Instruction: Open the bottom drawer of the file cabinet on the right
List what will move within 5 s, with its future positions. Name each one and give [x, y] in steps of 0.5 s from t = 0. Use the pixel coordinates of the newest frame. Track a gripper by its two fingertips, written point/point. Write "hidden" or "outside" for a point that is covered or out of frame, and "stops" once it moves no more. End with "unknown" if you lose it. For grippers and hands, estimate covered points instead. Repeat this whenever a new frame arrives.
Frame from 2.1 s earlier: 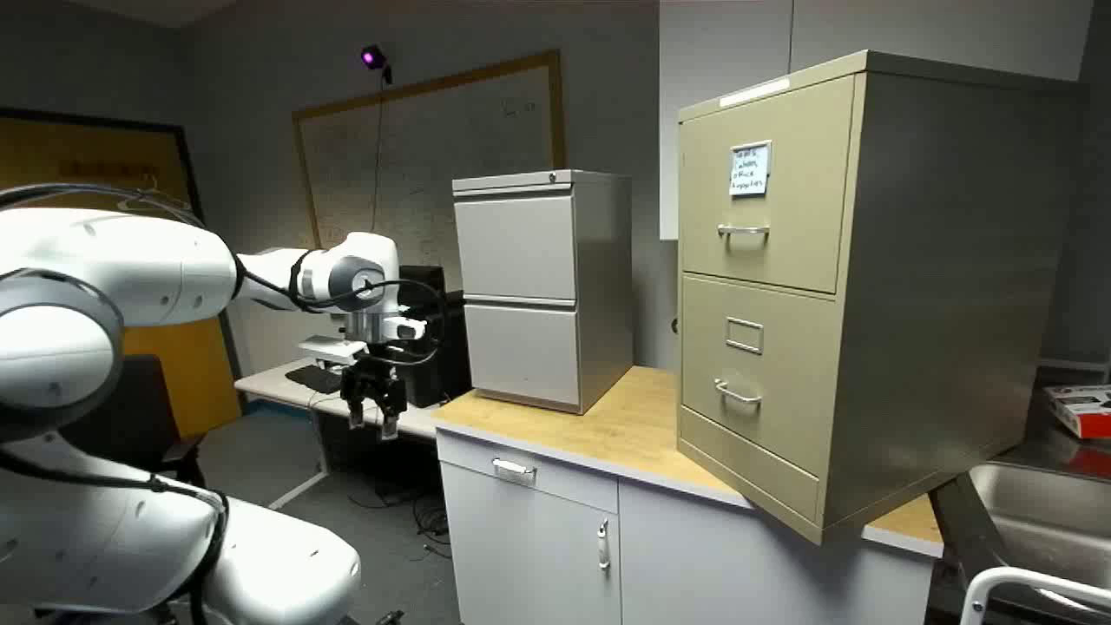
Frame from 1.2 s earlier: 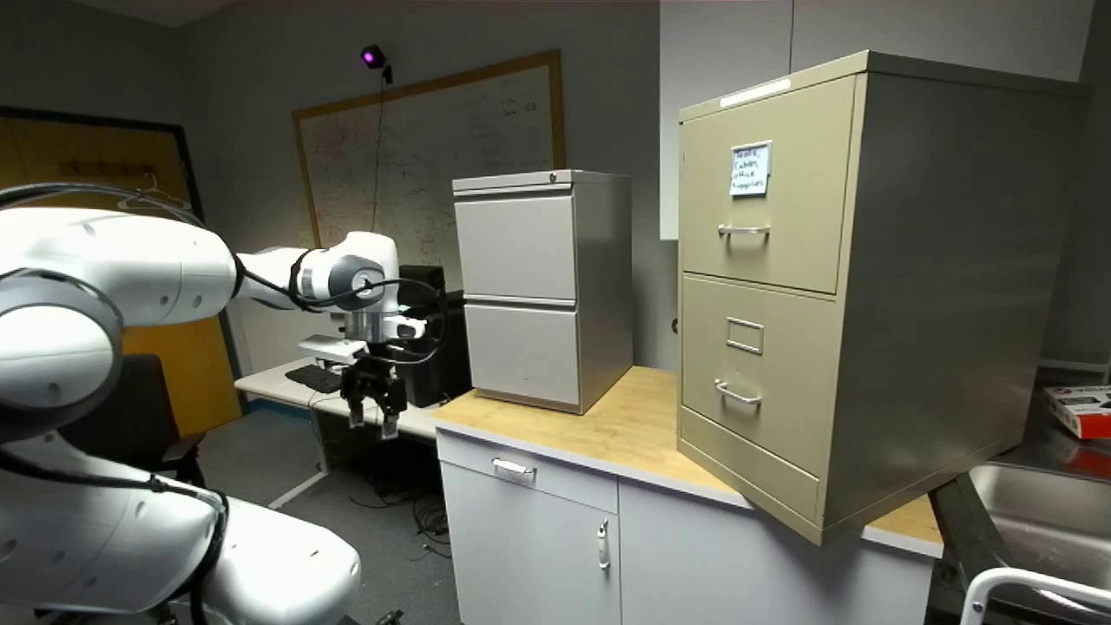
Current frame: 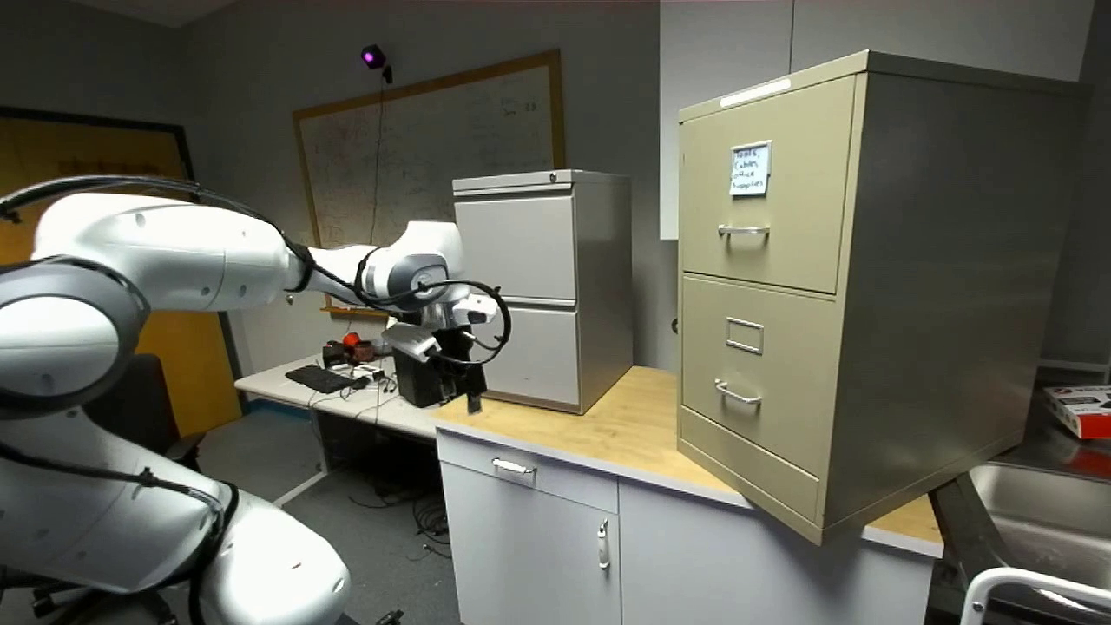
gripper: [474, 410]/[449, 395] [553, 385]/[534, 361] [604, 393]/[592, 361] [642, 404]/[637, 367] [649, 407]/[648, 367] [625, 404]/[621, 369] [666, 396]/[663, 361] [703, 409]/[707, 371] [723, 421]/[735, 383] [732, 426]/[747, 389] [723, 437]/[740, 403]

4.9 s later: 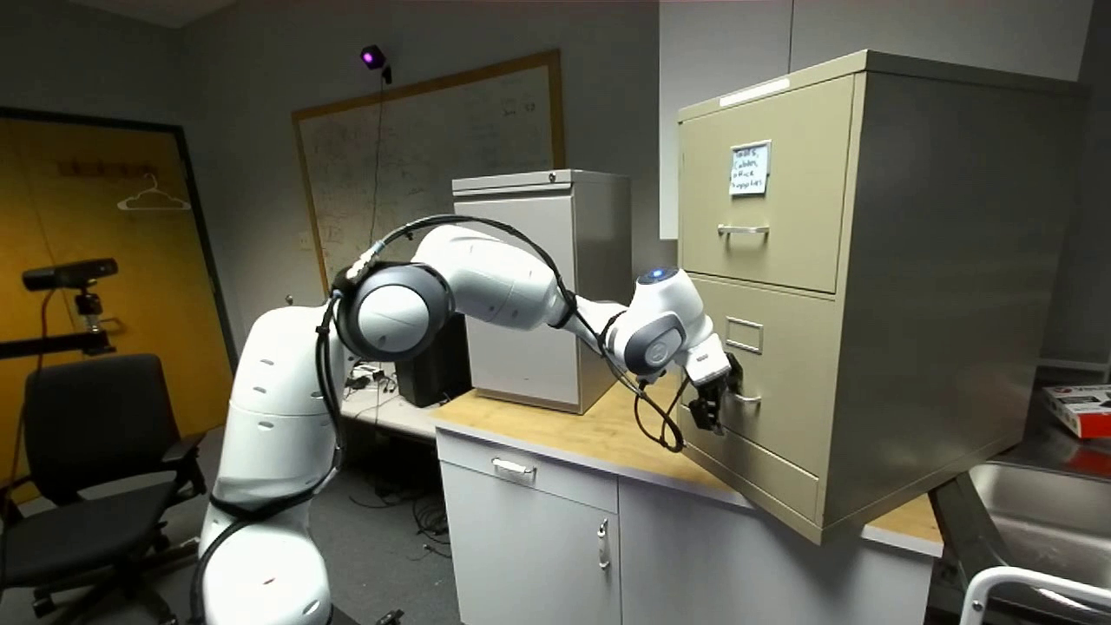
beige metal file drawer: [753, 371] [753, 371] [753, 371] [749, 374] [743, 378] [730, 386] [715, 393] [701, 400] [692, 403] stops
gripper: [723, 434]/[740, 400] [728, 427]/[739, 403] [735, 408]/[737, 402] [735, 406]/[736, 402] [713, 409]/[714, 404] [683, 417]/[685, 412] [652, 425]/[655, 421] [625, 433]/[627, 428] [607, 440]/[611, 433] [586, 467]/[607, 436] [587, 479]/[615, 438]

